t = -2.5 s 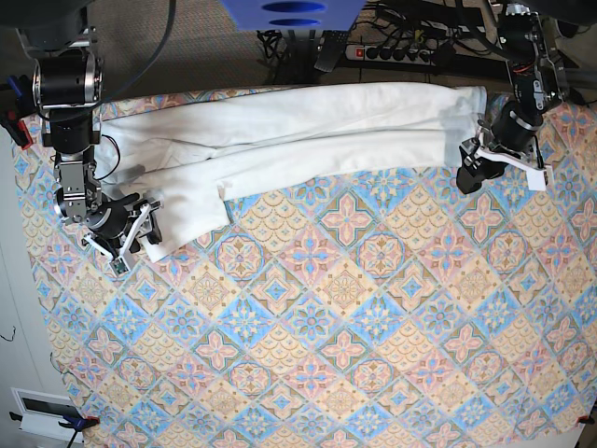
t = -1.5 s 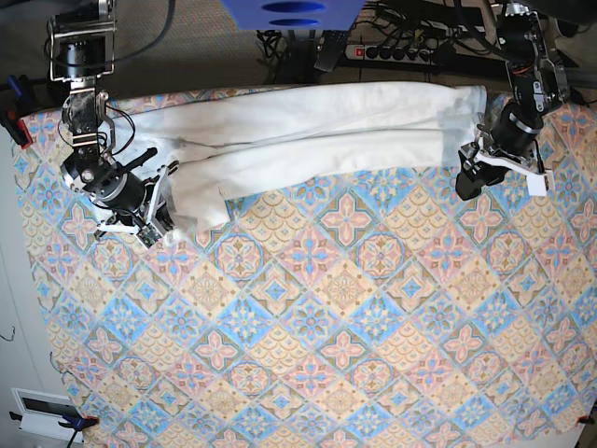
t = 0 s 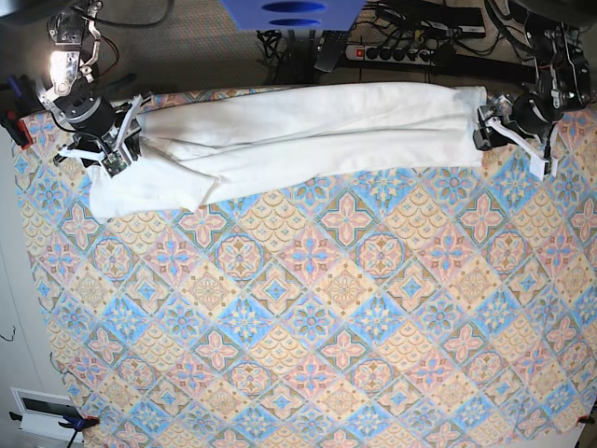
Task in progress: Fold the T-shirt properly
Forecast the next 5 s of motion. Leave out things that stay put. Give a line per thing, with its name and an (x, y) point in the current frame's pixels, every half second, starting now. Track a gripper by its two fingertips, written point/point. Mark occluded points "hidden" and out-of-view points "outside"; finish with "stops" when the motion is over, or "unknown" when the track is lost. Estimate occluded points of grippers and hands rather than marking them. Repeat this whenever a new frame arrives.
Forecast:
white T-shirt: (275, 143) (275, 143) (275, 143) (298, 151) (320, 162) (297, 160) stops
robot's left gripper: (501, 138)/(473, 141) (481, 120)/(456, 124) (443, 128)/(437, 128) (487, 162)/(485, 162) (516, 190)/(513, 191) (415, 184)/(411, 183) (395, 172)/(392, 173) (395, 182)/(375, 180) (469, 183)/(450, 183) (471, 173)/(453, 175) (471, 172)/(453, 175)
robot's right gripper: (131, 148)/(116, 157) (130, 149)/(115, 158) (130, 149)/(115, 158) (131, 149)/(117, 158) (140, 148)/(126, 157) (139, 150)/(124, 159) (138, 151)/(124, 160) (138, 151)/(123, 160) (130, 166)/(115, 174) (160, 160)/(137, 164) (172, 150)/(149, 154)

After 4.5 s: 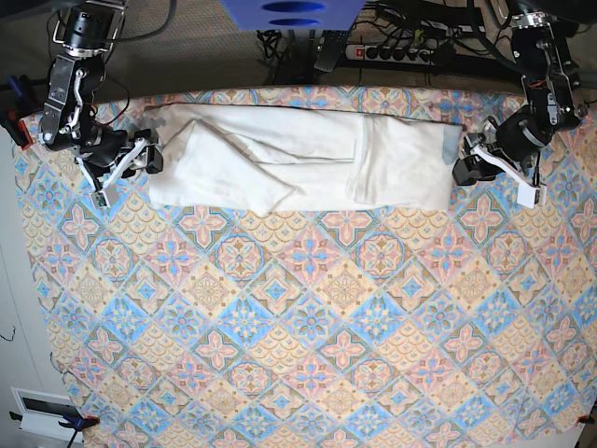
white T-shirt: (295, 160) (295, 160) (299, 160) (273, 168) (259, 175) (254, 180) (254, 183) (263, 182) (266, 180) stops
robot's left gripper: (471, 173)/(453, 175) (471, 172)/(453, 175) (471, 172)/(453, 175) (470, 172)/(453, 175) (470, 172)/(452, 175) (468, 172)/(452, 174) (469, 171)/(454, 173) (465, 168)/(450, 171) (465, 169)/(450, 172) (416, 157)/(407, 156) (401, 155)/(400, 155)
robot's right gripper: (160, 160)/(137, 164) (172, 150)/(149, 154) (207, 146)/(187, 150) (168, 160)/(164, 160) (101, 206)/(97, 206) (140, 201)/(136, 203) (236, 183)/(232, 186) (301, 175)/(297, 179) (315, 167)/(296, 192) (281, 191)/(271, 200) (303, 199)/(299, 203)

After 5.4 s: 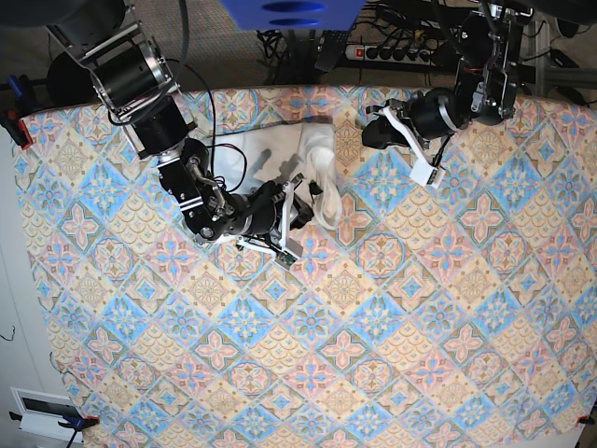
white T-shirt: (266, 178) (266, 178) (266, 178) (266, 179) (265, 179) (265, 180) (267, 181) (268, 181) (255, 184) (194, 200) (152, 209)
robot's left gripper: (364, 135)/(363, 135) (320, 118)/(319, 118) (296, 125)/(295, 125) (325, 137)/(324, 137) (340, 192)/(339, 192) (314, 235)/(313, 235) (406, 210)/(405, 210) (418, 163)/(417, 163) (414, 160)/(413, 160) stops
robot's right gripper: (302, 202)/(298, 206) (276, 248)/(272, 252) (221, 239)/(216, 243) (209, 217)/(205, 220) (197, 168)/(196, 170) (186, 140)/(184, 142) (264, 149)/(262, 151) (308, 155)/(306, 158) (300, 161)/(299, 162) (231, 189)/(230, 189) (200, 189)/(199, 190)

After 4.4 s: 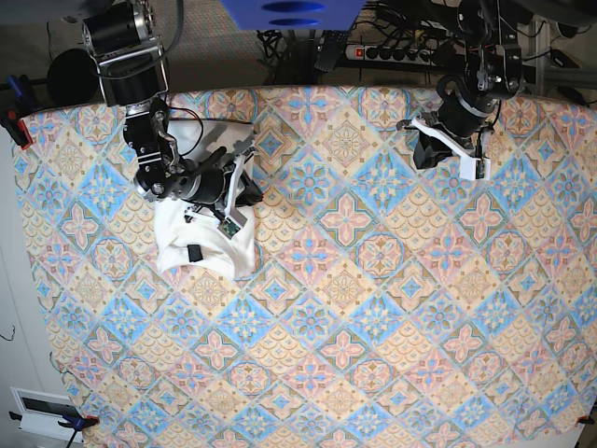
white T-shirt: (204, 198) (152, 209) (151, 209) (149, 209) (141, 209) (135, 209) stops
robot's left gripper: (415, 161)/(414, 161) (414, 160)/(413, 160) (414, 160)/(413, 160) (414, 161)/(413, 161) (414, 161)/(413, 161) (414, 161)/(413, 161) (414, 162)/(413, 162) (437, 124)/(436, 124) (456, 35)/(455, 35) (436, 1)/(435, 1) (406, 6)/(405, 6)
robot's right gripper: (244, 185)/(243, 185) (196, 200)/(195, 200) (209, 161)/(209, 161) (186, 164)/(185, 164) (177, 166)/(177, 166) (166, 161)/(165, 161) (173, 146)/(172, 146) (150, 89)/(150, 90) (148, 26)/(148, 27) (151, 2)/(150, 2) outside

